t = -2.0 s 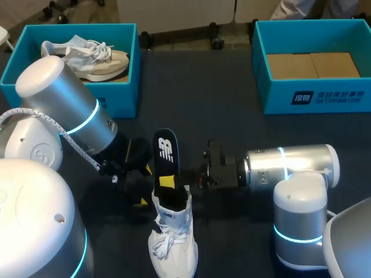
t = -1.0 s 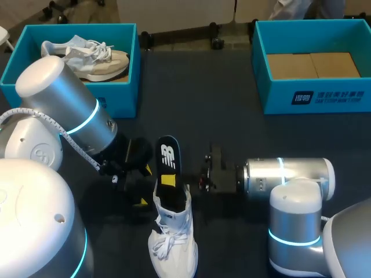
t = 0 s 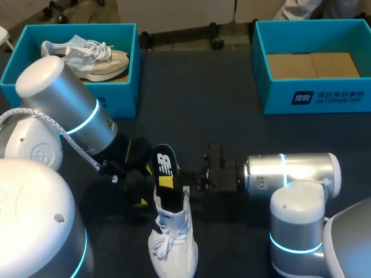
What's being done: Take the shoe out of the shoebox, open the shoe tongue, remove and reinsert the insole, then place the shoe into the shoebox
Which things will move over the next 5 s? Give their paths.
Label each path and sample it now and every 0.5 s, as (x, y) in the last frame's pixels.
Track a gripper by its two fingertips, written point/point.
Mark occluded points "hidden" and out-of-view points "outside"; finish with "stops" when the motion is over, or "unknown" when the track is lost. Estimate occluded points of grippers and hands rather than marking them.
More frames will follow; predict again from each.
black insole with white logo: (169, 192) (170, 195) (170, 199) (170, 202) (170, 203) (171, 211) (171, 212) (171, 215) (171, 218) stops
robot's right gripper: (159, 182)/(162, 178) (160, 176)/(161, 176) (162, 190)/(162, 189) (160, 186)/(164, 182) (163, 178)/(164, 178) (163, 190)/(164, 189) (159, 187)/(165, 183) (164, 179)/(164, 179) (163, 188)/(163, 188) (159, 181)/(164, 178) (162, 174)/(167, 171)

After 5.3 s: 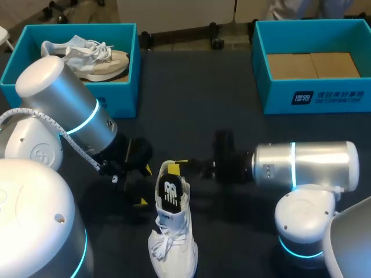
robot's left gripper: (148, 177)/(144, 204) (142, 174)/(138, 199) (126, 167)/(118, 189) (119, 162)/(109, 183) (112, 154)/(102, 175) (93, 140)/(83, 162) (85, 125)/(71, 147) (85, 119)/(66, 140) (84, 117)/(63, 138) stops
robot's right gripper: (169, 170)/(174, 167) (177, 165)/(179, 164) (181, 157)/(181, 157) (180, 155)/(180, 155) (176, 153)/(176, 153) (174, 150)/(174, 150) (166, 151)/(166, 151) (164, 166)/(164, 166) (161, 175)/(161, 175) (164, 184)/(164, 184) (165, 180)/(165, 180)

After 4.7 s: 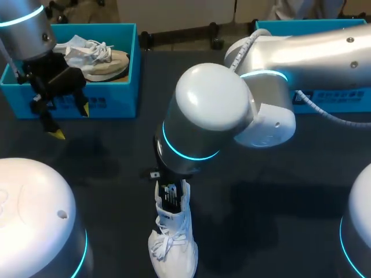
robot's right gripper: (164, 184)/(164, 184) (164, 180)/(164, 180) (165, 186)/(165, 186) (167, 185)/(167, 185) (177, 181)/(177, 181) (173, 190)/(173, 190) (166, 190)/(166, 190) (170, 198)/(170, 198) (170, 196)/(170, 196) (173, 199)/(178, 199) (160, 205)/(181, 202)

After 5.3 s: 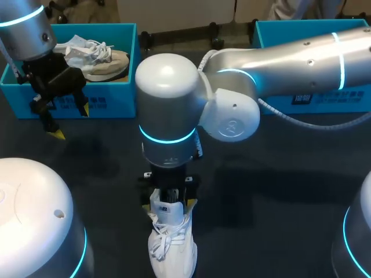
robot's right gripper: (151, 208)/(184, 203) (151, 206)/(186, 202) (155, 211)/(190, 208) (155, 217)/(191, 213) (154, 232)/(192, 226) (157, 234)/(176, 229) (165, 219)/(177, 216) (168, 212)/(180, 211) (161, 202)/(174, 201) (163, 201)/(175, 199) (167, 201)/(179, 198)

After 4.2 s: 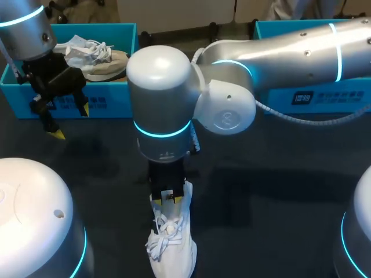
white sneaker: (173, 226) (173, 226) (173, 226) (173, 226) (173, 226) (173, 226) (173, 226) (173, 226) (173, 226) (173, 223) (182, 204)
black insole with white logo: hidden hidden (172, 221) (172, 221) (172, 221) (172, 221) (172, 221) (172, 221) (172, 221) (172, 218) (182, 200)
robot's right gripper: (161, 203)/(173, 202) (163, 200)/(175, 198) (167, 197)/(180, 193) (156, 188)/(181, 167) (164, 189)/(174, 163) (168, 181)/(168, 154) (172, 176)/(171, 149) (175, 181)/(175, 156) (174, 183)/(174, 160) (174, 177)/(175, 171) (178, 160)/(178, 156)

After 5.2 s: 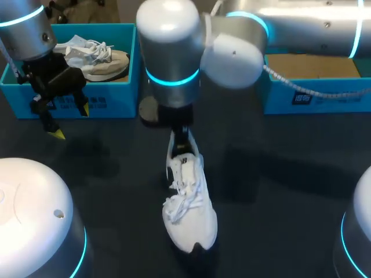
white sneaker: (189, 193) (207, 166) (225, 140) (243, 113) (254, 111) (269, 96) (296, 67) (307, 54) (323, 41) (340, 28) (349, 29)
black insole with white logo: (188, 189) (206, 163) (224, 137) (242, 111) (253, 109) (267, 94) (294, 65) (305, 53) hidden hidden hidden
robot's right gripper: (182, 143)/(182, 139) (183, 130)/(183, 126) (198, 109)/(198, 105) (227, 68)/(226, 64) (234, 66)/(233, 62) (252, 51)/(251, 47) (277, 22)/(276, 18) (289, 17)/(288, 13) (307, 1)/outside outside outside

